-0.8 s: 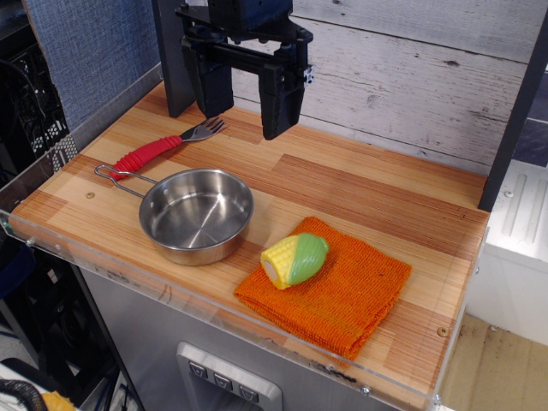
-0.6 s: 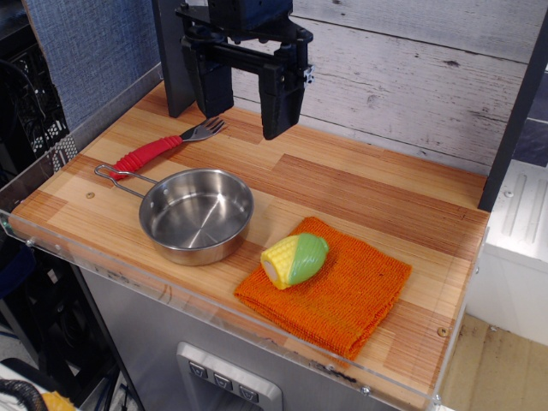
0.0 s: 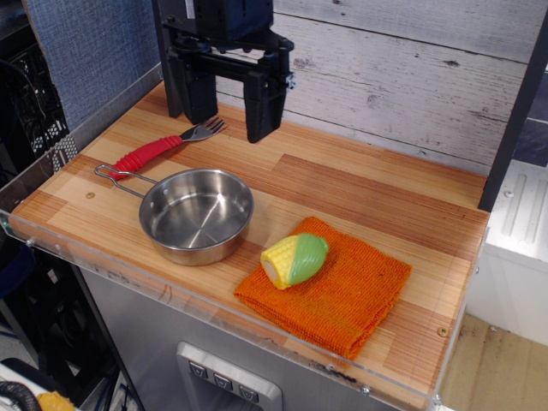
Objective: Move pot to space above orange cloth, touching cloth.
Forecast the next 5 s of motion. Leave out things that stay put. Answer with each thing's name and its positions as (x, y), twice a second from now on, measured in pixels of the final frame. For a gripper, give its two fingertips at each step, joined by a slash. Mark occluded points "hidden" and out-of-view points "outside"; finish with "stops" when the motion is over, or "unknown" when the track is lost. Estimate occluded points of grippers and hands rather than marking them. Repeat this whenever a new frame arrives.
small steel pot: (194, 215) (194, 215) (194, 215) (194, 215) (194, 215) (193, 214) (183, 217) (179, 208) (223, 176) (314, 165) (355, 184)
black robot gripper: (201, 119)/(261, 138) (196, 143)/(255, 157) (222, 183)/(278, 207) (218, 215)/(271, 240) (208, 227)/(257, 252) (210, 235)/(244, 253) (213, 238)/(230, 247) (211, 214)/(224, 220) (248, 164)/(262, 170) (337, 154)/(351, 159) (384, 189)/(398, 197)

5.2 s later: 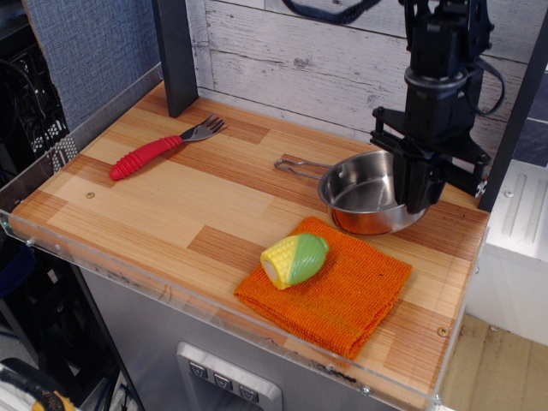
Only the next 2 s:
small steel pot: (372, 191) (363, 188) (357, 194) (356, 199) (356, 199)
black robot gripper: (403, 204)/(416, 212) (393, 212)/(408, 222) (375, 197)/(406, 211) (319, 139)/(374, 154) (246, 79)/(319, 89)

